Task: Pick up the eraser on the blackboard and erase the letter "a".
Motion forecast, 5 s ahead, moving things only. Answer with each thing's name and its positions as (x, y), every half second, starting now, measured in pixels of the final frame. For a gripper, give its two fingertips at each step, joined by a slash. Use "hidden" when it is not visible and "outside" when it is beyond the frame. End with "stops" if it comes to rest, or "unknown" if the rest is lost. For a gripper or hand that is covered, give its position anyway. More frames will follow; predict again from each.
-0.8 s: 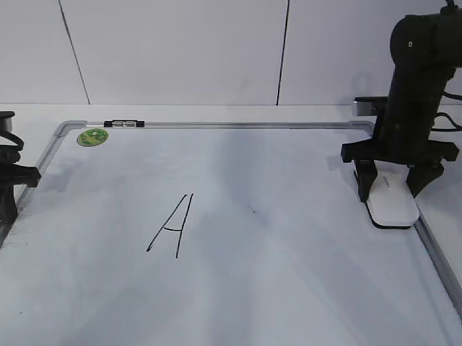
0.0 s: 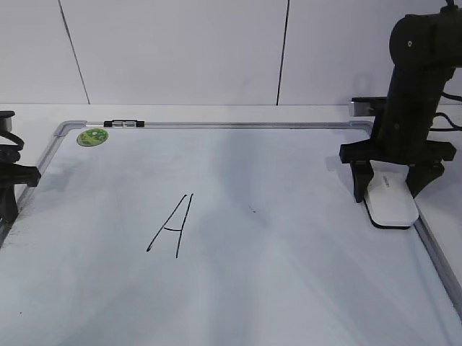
right gripper: (359, 202)/(414, 197) (362, 197)/(416, 194) (368, 171)/(423, 171) (375, 141)/(431, 143) (383, 109)/(443, 115) outside outside outside outside outside outside

